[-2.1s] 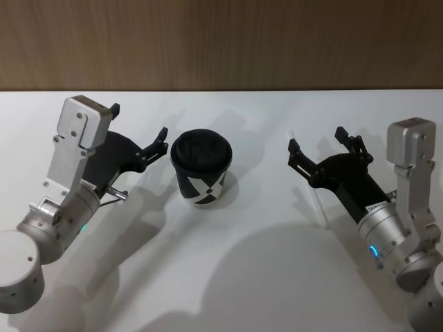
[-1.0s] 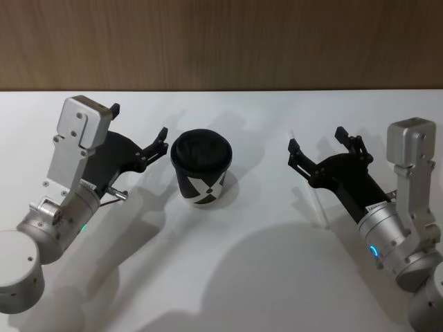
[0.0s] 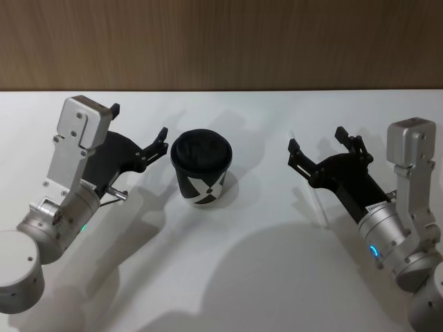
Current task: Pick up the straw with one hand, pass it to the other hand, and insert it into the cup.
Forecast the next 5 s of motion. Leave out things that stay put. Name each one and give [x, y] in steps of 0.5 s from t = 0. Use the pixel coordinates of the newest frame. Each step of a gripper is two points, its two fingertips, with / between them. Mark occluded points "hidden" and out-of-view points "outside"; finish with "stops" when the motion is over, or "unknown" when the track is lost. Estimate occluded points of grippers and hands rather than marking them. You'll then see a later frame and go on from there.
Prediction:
white straw: [308, 178] [308, 178] [308, 178] [308, 178] [308, 178] [308, 178] [308, 178] [308, 178] [306, 179] [303, 179] [314, 146]
robot's right gripper: [294, 140]/[340, 127] [295, 145]/[341, 132] [297, 165]/[341, 153] [297, 181]/[340, 169] [297, 187]/[339, 175] [296, 191]/[338, 179] [298, 192]/[335, 181] [306, 191]/[323, 186] [309, 194]/[312, 193] [312, 193]/[314, 192] [322, 158]/[323, 157]

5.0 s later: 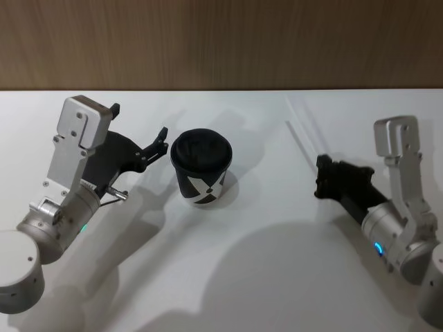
white straw: [314, 146] [302, 95] [278, 56] [251, 28] [235, 20] [226, 21] [217, 23] [216, 31] [214, 39] [213, 45] [213, 46]
robot's left gripper: [117, 106]/[163, 130] [117, 106]/[163, 130] [117, 106]/[163, 130] [117, 106]/[163, 130] [117, 106]/[163, 130] [117, 106]/[163, 130] [117, 106]/[163, 130] [117, 105]/[163, 129] [116, 75]/[165, 98] [122, 34]/[171, 54] [139, 21]/[181, 32]
robot's right gripper: [322, 158]/[323, 157] [317, 110]/[319, 109] [294, 71]/[295, 69] [265, 40]/[267, 39] [245, 16]/[247, 15] [239, 6]/[240, 5] [232, 33]/[233, 32] [231, 50]/[231, 49] [230, 55]/[231, 54] stops

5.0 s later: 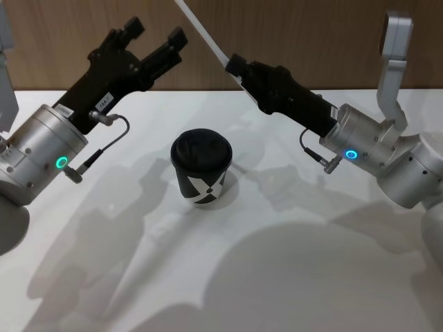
white straw: [213, 46] [213, 46] [213, 46] [213, 46] [213, 46] [213, 46] [213, 46] [212, 46] [210, 46] [204, 44] [194, 44]
robot's left gripper: [139, 21]/[181, 32] [155, 26]/[189, 28] [169, 25]/[197, 22] [177, 20]/[201, 13] [185, 13]/[207, 4] [192, 8]/outside [200, 1]/outside outside outside outside outside
robot's right gripper: [230, 57]/[231, 56] [230, 57]/[231, 56] [230, 57]/[231, 56] [230, 57]/[231, 56] [230, 57]/[231, 56] [230, 57]/[231, 56] [230, 57]/[231, 56] [230, 57]/[231, 56] [228, 57]/[231, 54] [222, 61]/[231, 48] [220, 66]/[235, 45]

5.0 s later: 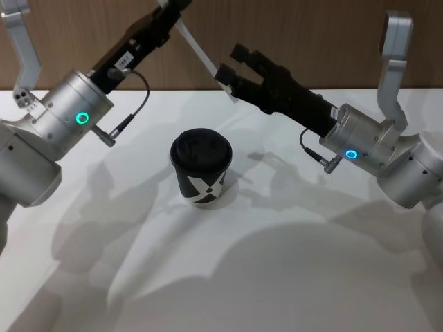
white straw: [194, 44] [181, 52] [174, 57] [177, 61] [179, 64] [182, 67] [186, 69] [188, 71] [190, 73] [192, 74] [195, 77]
robot's left gripper: outside outside [169, 8]/[170, 8] [175, 19]/[176, 19] [180, 24]/[181, 25] [186, 30]/[188, 30] [192, 36]/[193, 37] [196, 41]/[197, 41] [199, 45]/[201, 45] [201, 49]/[203, 49] [204, 54]/[206, 54]

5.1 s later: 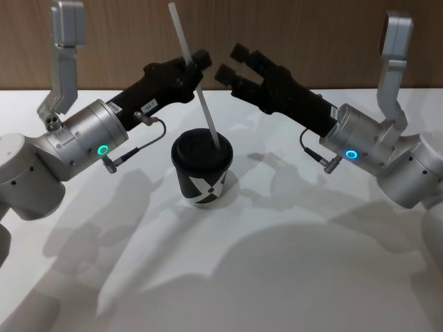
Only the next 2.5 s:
white straw: [196, 78] [207, 93] [224, 135] stops
robot's left gripper: [205, 54]/[207, 55] [215, 58]/[219, 60] [218, 56]/[237, 68] [203, 57]/[237, 78] [190, 61]/[224, 82] [177, 62]/[212, 83]
robot's right gripper: [220, 66]/[235, 45] [220, 66]/[235, 45] [220, 66]/[235, 45] [227, 68]/[244, 46] [254, 75]/[275, 54] [279, 94]/[301, 73]

